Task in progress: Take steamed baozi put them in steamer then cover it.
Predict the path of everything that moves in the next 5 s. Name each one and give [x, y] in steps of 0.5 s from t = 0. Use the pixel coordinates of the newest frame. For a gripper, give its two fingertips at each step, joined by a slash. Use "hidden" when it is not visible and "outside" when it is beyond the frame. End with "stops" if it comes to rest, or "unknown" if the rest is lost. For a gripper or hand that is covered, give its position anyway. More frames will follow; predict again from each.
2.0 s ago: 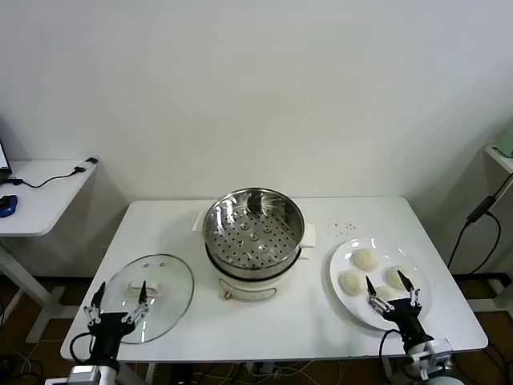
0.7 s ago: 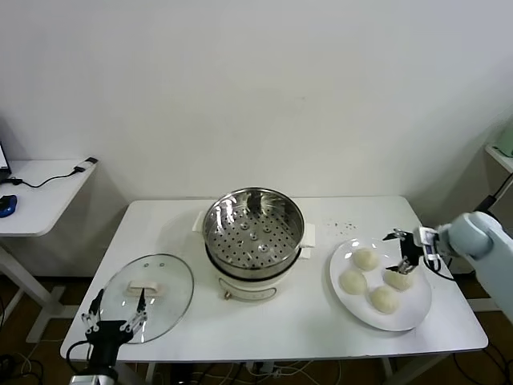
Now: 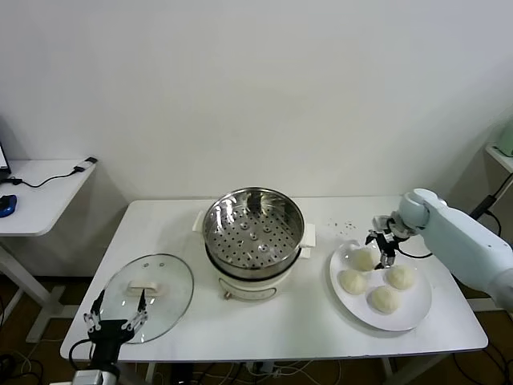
white baozi: [366, 259] [366, 259] [364, 259] [351, 225] [301, 177] [278, 198] [254, 218] stops
robot's right gripper: [367, 245]/[375, 270] [364, 250]/[373, 274] [363, 249]/[370, 267] [340, 204]/[352, 221] [275, 173]/[297, 184] [242, 200]/[265, 202] [243, 219]/[265, 219] [243, 212]/[270, 213] [261, 185]/[287, 197] [328, 197]/[340, 224] [357, 249]/[364, 275]

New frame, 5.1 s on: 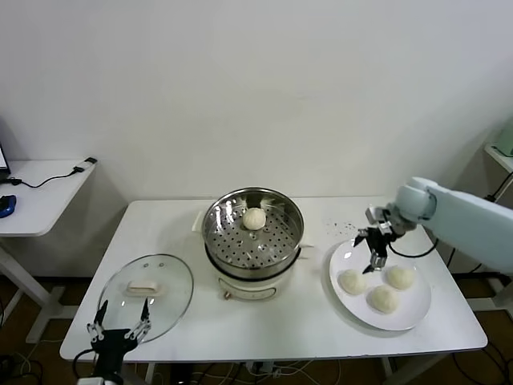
white baozi: [353, 282] [353, 282] [350, 260] [347, 238] [321, 218] [261, 201] [243, 214] [234, 234] [231, 241] stops
robot's left gripper: [107, 301]/[146, 299] [106, 306]/[145, 304] [108, 306]/[146, 304] [110, 305]/[148, 303] [114, 301]/[152, 298] [113, 301]/[152, 299] [113, 302]/[152, 299] [114, 303]/[152, 300] [115, 300]/[153, 298] stops
robot's right gripper: [357, 255]/[364, 282] [353, 270]/[360, 297] [352, 274]/[358, 296] [352, 247]/[357, 267] [317, 187]/[320, 207] [251, 191]/[254, 212] [232, 224]/[236, 244] [230, 231]/[234, 255] [245, 212]/[251, 238] [311, 202]/[319, 229] [366, 252]/[375, 281]

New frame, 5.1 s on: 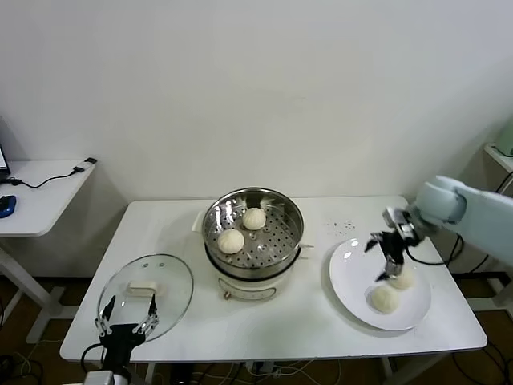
white baozi: [385, 299] [385, 299] [385, 299] [383, 293] [349, 235] [307, 205] [269, 227] [260, 252] [259, 256] stops
robot's left gripper: [114, 297]/[153, 295] [114, 301]/[152, 299] [113, 302]/[151, 300] [113, 302]/[151, 300] [113, 303]/[152, 301] [111, 304]/[150, 302] [106, 312]/[146, 310] [109, 314]/[147, 312] [109, 318]/[148, 315] [110, 314]/[149, 312] [109, 313]/[149, 311]
robot's right gripper: [372, 260]/[382, 290] [386, 282]/[396, 312] [381, 287]/[389, 314] [377, 279]/[385, 302] [343, 219]/[361, 236] [284, 195]/[309, 202] [253, 237]/[279, 237] [247, 263]/[273, 261] [245, 253]/[276, 252] [274, 208]/[302, 222] [348, 211]/[362, 237]

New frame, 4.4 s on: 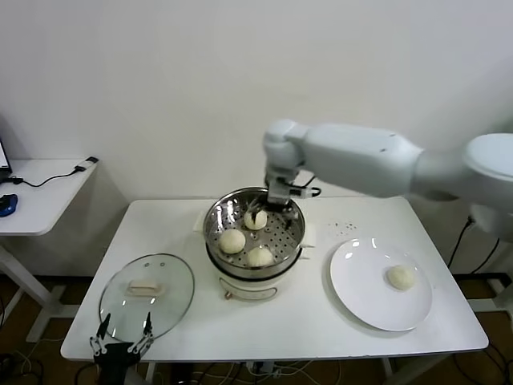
white baozi: [400, 277] [400, 277] [400, 277] [400, 277] [400, 277] [390, 263] [366, 229] [316, 200] [280, 210] [279, 229] [280, 235]
robot's left gripper: [109, 314]/[148, 312] [109, 313]/[149, 311] [112, 315]/[151, 314] [112, 316]/[151, 314] [110, 318]/[149, 316] [110, 318]/[149, 316] [115, 317]/[154, 315] [120, 312]/[159, 312] [119, 305]/[157, 305] [121, 304]/[159, 304] [125, 300]/[162, 300]
robot's right gripper: [262, 217]/[292, 226] [334, 203]/[350, 229] [385, 243]/[395, 270] [404, 260]/[413, 287] [400, 266]/[408, 293] [397, 266]/[403, 286] [368, 224]/[371, 243] [310, 191]/[312, 209] [279, 204]/[282, 223] [281, 224]/[284, 242] [279, 222]/[284, 246]

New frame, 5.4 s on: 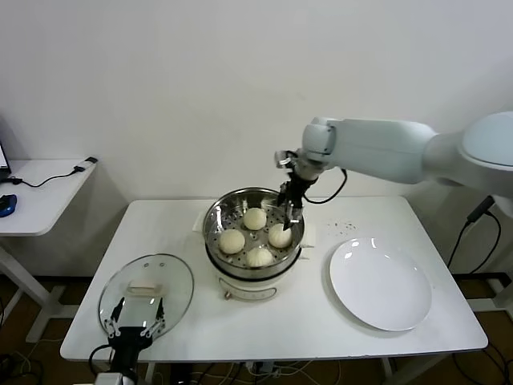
glass lid with white handle: [146, 298] [146, 298] [146, 298] [146, 298] [146, 298] [146, 298] [146, 298] [143, 296] [140, 294] [132, 288] [109, 262]
robot's left gripper: [124, 298]/[161, 299] [120, 297]/[158, 298] [115, 295]/[154, 296] [107, 285]/[146, 293] [128, 272]/[145, 292] [137, 275]/[142, 295] [139, 267]/[144, 285] [139, 261]/[144, 277] [143, 267]/[145, 272] [132, 262]/[133, 264] [101, 234]/[102, 236]
robot's right gripper: [282, 205]/[286, 230] [280, 184]/[278, 212] [308, 172]/[291, 194] [343, 192]/[320, 206] [372, 231]/[346, 239] [383, 255]/[356, 262] [383, 264]/[356, 272] [384, 269]/[357, 277] [384, 271]/[357, 280] [387, 269]/[360, 279] [386, 262]/[360, 271]

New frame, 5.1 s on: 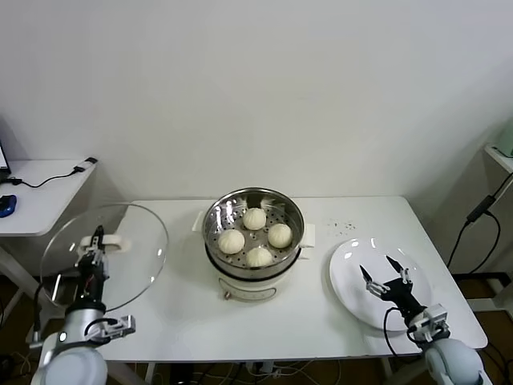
glass lid with white handle: [104, 257] [153, 237] [212, 225] [251, 224] [255, 229] stops
robot's left gripper: [99, 227]/[100, 229] [143, 201]/[144, 203] [209, 192]/[210, 194] [247, 189]/[247, 191] [254, 195]/[254, 197] [252, 197]/[252, 199] [251, 199]/[251, 201] [248, 197]/[249, 204] [249, 193]/[252, 215] [231, 197]/[238, 221] [163, 205]/[187, 225]
robot's right gripper: [386, 260]/[359, 269] [384, 250]/[358, 258] [391, 249]/[364, 257] [392, 248]/[365, 256] [390, 250]/[364, 259] [391, 253]/[365, 261] [391, 254]/[365, 263] [391, 253]/[365, 262] [393, 254]/[367, 262] [393, 252]/[367, 261] [394, 251]/[366, 258]

